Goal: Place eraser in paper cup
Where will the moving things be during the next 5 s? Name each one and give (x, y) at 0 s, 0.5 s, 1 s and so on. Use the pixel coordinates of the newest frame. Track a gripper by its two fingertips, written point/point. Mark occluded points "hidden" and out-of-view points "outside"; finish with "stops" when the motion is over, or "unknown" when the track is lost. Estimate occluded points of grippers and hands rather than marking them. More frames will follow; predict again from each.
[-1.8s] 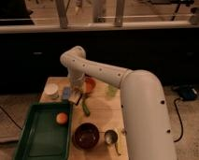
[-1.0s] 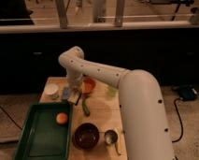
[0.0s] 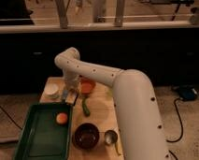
wooden eraser with black felt: (72, 97) (71, 96) (64, 93) (58, 90) (51, 87) (50, 87) (51, 88) (51, 88) (50, 88) stops
robot's right gripper: (74, 94)/(72, 94) (72, 92)/(70, 92) (66, 88)/(64, 88) (59, 85)/(57, 85) (52, 84)/(50, 84) (52, 85)/(50, 85) stops

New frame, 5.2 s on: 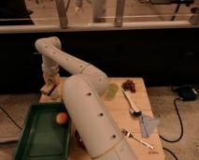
robot's right gripper: (51, 86)/(50, 85) (53, 87)/(48, 86) (59, 88)/(43, 84) (60, 88)/(41, 83) stops

